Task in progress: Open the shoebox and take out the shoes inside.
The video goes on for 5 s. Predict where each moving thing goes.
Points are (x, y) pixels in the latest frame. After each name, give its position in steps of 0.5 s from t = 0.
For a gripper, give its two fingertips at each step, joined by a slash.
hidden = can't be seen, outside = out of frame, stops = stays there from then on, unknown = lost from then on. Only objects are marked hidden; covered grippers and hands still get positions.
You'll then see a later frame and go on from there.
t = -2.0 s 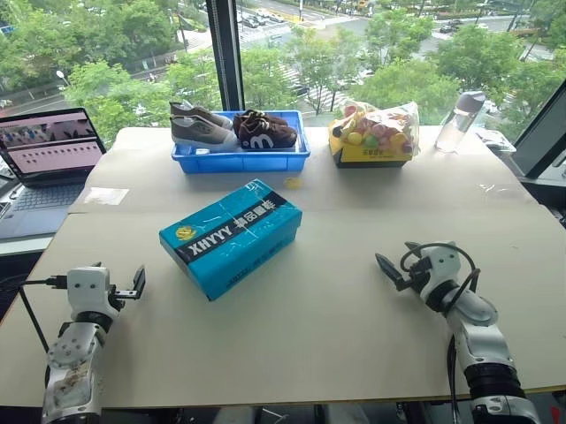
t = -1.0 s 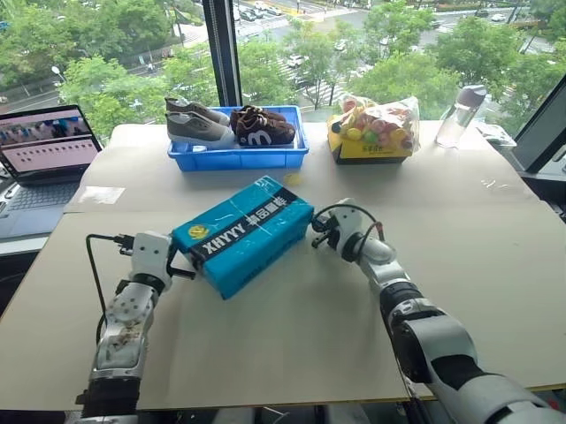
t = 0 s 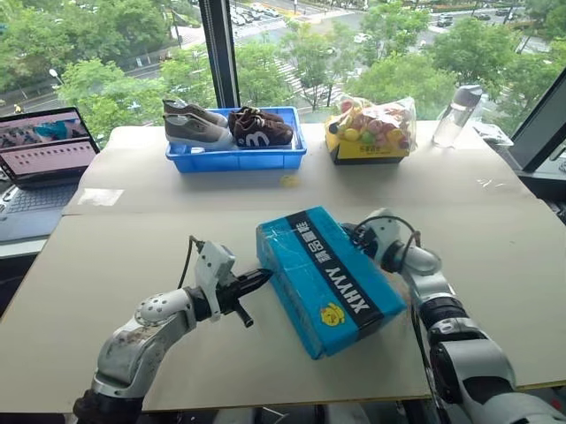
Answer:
teal shoebox: (327, 281) (358, 272) (364, 268) (363, 262) (363, 256) (364, 255) (356, 248) (346, 245) (329, 254) (323, 262) (322, 264)
left gripper: (273, 273)/(269, 269) (310, 262)/(306, 259) (299, 261)/(295, 257) (255, 238)/(245, 217) (238, 219)/(221, 187) (228, 219)/(209, 188) (234, 227)/(218, 194) (226, 205)/(212, 164) (220, 170)/(203, 125) (243, 189)/(226, 150) (250, 203)/(234, 163)
right gripper: (337, 227)/(341, 223) (395, 259)/(398, 255) (399, 260)/(402, 256) (398, 241)/(401, 238) (395, 196)/(398, 193) (395, 203)/(398, 200) (382, 225)/(385, 222) (342, 211)/(345, 207) (306, 221)/(308, 214) (352, 231)/(354, 218) (355, 267)/(348, 233)

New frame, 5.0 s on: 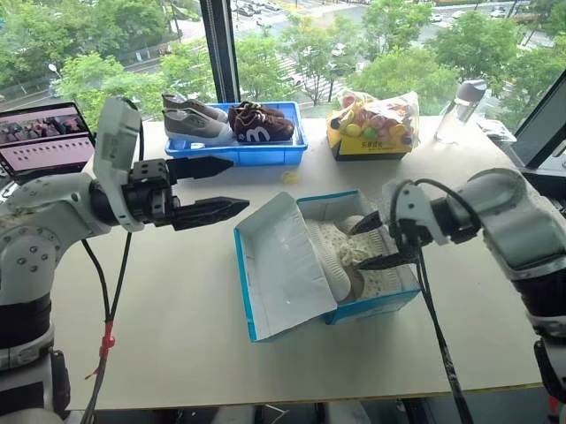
teal shoebox: (322, 264) (322, 261) (311, 262) (292, 263) (277, 267) (286, 267) (294, 267) (290, 268) (287, 268) (300, 265) (287, 263)
white lace shoe: (369, 257) (370, 254) (359, 253) (342, 250) (337, 226) (407, 195) (478, 164) (478, 238) (480, 236) (488, 236) (485, 236)
white lace shoe: (329, 258) (330, 256) (321, 257) (306, 259) (296, 258) (313, 261) (330, 265) (326, 265) (324, 265) (333, 263) (319, 259)
left gripper: (250, 203)/(234, 163) (248, 205)/(232, 164) (249, 206)/(233, 165) (252, 207)/(236, 167) (253, 207)/(238, 167) (255, 207)/(240, 168) (256, 207)/(241, 169) (264, 208)/(252, 170) (270, 216)/(259, 179) (264, 211)/(249, 175) (263, 209)/(246, 172)
right gripper: (355, 267)/(348, 233) (353, 263)/(351, 242) (346, 248)/(348, 239) (336, 233)/(339, 226) (337, 197)/(341, 193) (411, 186)/(414, 174) (486, 176)/(488, 155) (480, 254)/(496, 246) (385, 226)/(399, 189) (352, 262)/(356, 226) (328, 253)/(328, 229)

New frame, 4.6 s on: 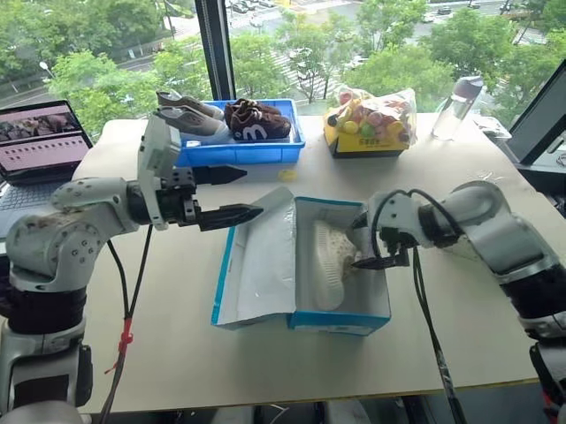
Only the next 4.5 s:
teal shoebox: (302, 264) (284, 262) (270, 261) stops
white lace shoe: (334, 263) (315, 258) (299, 246) (324, 200) (460, 169) (537, 253) (504, 279) (466, 261) stops
left gripper: (264, 209)/(248, 172) (263, 209)/(245, 172) (261, 207)/(243, 171) (261, 205)/(243, 168) (271, 213)/(256, 178) (279, 223)/(265, 188) (278, 223)/(261, 187) (256, 216)/(234, 183) (190, 178)/(153, 163) (166, 221)/(121, 217)
right gripper: (350, 265)/(350, 227) (323, 250)/(322, 230) (302, 227)/(302, 222) (336, 176)/(338, 171) (471, 152)/(474, 147) (545, 236)/(549, 231) (502, 260)/(512, 251) (445, 226)/(466, 209) (403, 191)/(431, 172) (396, 223)/(437, 216)

